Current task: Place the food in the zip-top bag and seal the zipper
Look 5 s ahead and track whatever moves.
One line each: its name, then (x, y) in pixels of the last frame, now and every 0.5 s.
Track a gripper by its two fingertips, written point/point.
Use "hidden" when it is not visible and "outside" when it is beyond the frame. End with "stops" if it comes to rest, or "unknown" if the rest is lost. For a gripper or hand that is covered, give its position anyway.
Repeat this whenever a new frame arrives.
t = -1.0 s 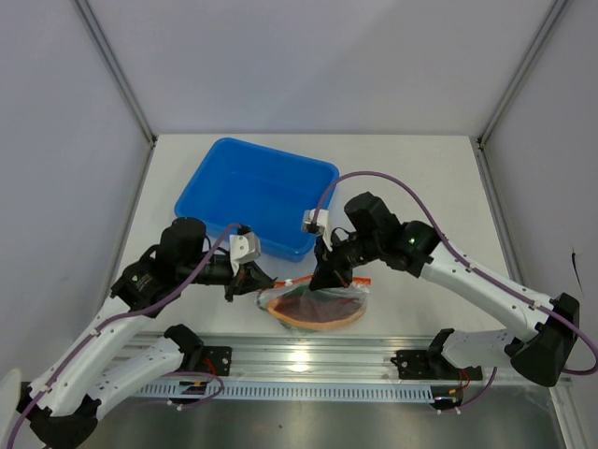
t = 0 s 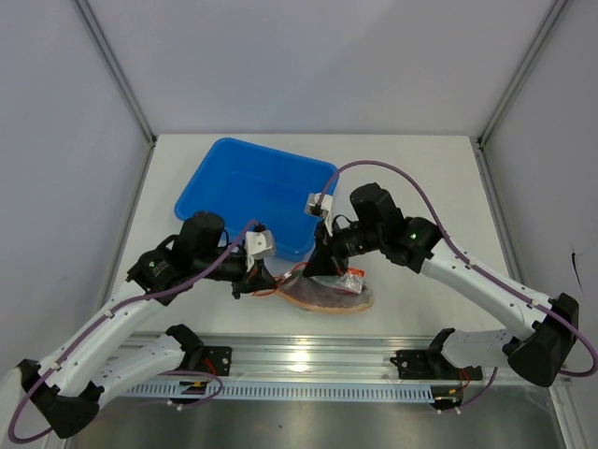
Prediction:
clear zip-top bag with orange zipper: (320, 288) (314, 294) (306, 298) (303, 298) (302, 299) (300, 302) (298, 304) (298, 303) (303, 299) (313, 291) (335, 278)
dark red steak with orange rim: (324, 295) (313, 303) (303, 309) (301, 308) (300, 309) (298, 311) (297, 313) (297, 312) (301, 307) (310, 298) (334, 288)
green cucumber: hidden (290, 315) (286, 317) (282, 320) (280, 322) (279, 324) (277, 326) (277, 325) (280, 319) (286, 309) (310, 296)
thin green onion: (314, 283) (307, 287) (298, 290) (292, 290) (290, 291) (287, 293) (286, 295) (286, 293) (290, 287) (300, 278) (328, 264)
robot's left gripper: (277, 285)/(277, 285) (278, 265)/(278, 265) (280, 266)/(280, 267) (278, 270)/(279, 281) (265, 252)/(272, 273) (266, 241)/(275, 269) (283, 258)/(286, 283) (283, 275)/(284, 275) (277, 273)/(277, 273) (265, 270)/(265, 270) (259, 245)/(274, 279)
robot's right gripper: (303, 273)/(303, 273) (300, 276)/(300, 276) (298, 283)/(298, 283) (299, 282)/(299, 282) (299, 282)/(299, 282) (299, 285)/(299, 285) (299, 287)/(299, 287) (298, 287)/(298, 287) (307, 273)/(307, 273) (323, 268)/(323, 268) (336, 263)/(336, 263)

